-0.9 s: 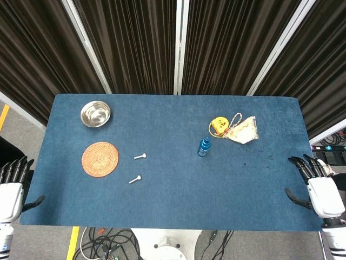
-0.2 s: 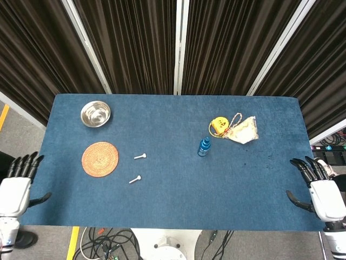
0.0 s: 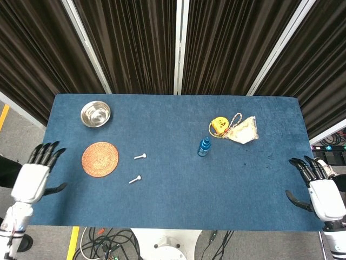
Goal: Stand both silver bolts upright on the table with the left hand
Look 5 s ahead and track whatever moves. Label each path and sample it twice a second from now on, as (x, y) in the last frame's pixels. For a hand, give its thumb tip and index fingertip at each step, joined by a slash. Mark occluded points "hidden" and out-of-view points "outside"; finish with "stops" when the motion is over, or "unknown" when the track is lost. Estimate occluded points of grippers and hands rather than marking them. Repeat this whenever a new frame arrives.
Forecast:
silver bolt: (141, 157) (141, 157) (141, 157) (141, 157) (141, 156) (143, 154) (143, 150) stops
left hand: (67, 184)/(65, 149) (115, 165)/(118, 145) (130, 165)/(134, 149) (134, 163)/(135, 151) (137, 161)/(137, 152) (138, 157)/(138, 151) (141, 153)/(141, 147) (142, 151)/(143, 145) (142, 151)/(144, 145) (140, 153)/(143, 142) (135, 167)/(138, 152)
right hand: (286, 191)/(289, 160) (289, 190)/(292, 159) (288, 189)/(291, 159) (290, 190)/(294, 160) (291, 191)/(295, 161) (292, 191)/(296, 161) (294, 192)/(298, 162) (295, 193)/(300, 162) (295, 193)/(301, 162) (294, 192)/(299, 162) (292, 191)/(296, 161)

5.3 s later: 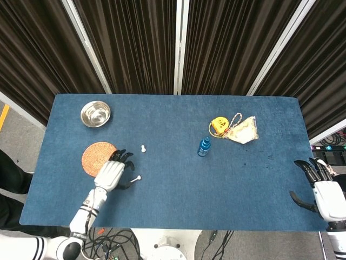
silver bolt: (136, 179) (136, 179) (135, 178) (135, 176) (136, 174) (137, 171) stops
left hand: (132, 183)/(134, 169) (134, 187)/(136, 175) (133, 183)/(133, 175) (132, 180)/(132, 174) (132, 177)/(132, 171) (132, 174)/(133, 167) (134, 172)/(136, 164) (135, 170)/(137, 164) (134, 170)/(137, 164) (135, 170)/(137, 164) (131, 168)/(135, 152)
right hand: (290, 191)/(294, 161) (291, 192)/(295, 161) (291, 192)/(295, 162) (291, 192)/(295, 162) (292, 192)/(296, 162) (293, 193)/(297, 162) (293, 192)/(298, 162) (294, 193)/(299, 163) (295, 193)/(299, 163) stops

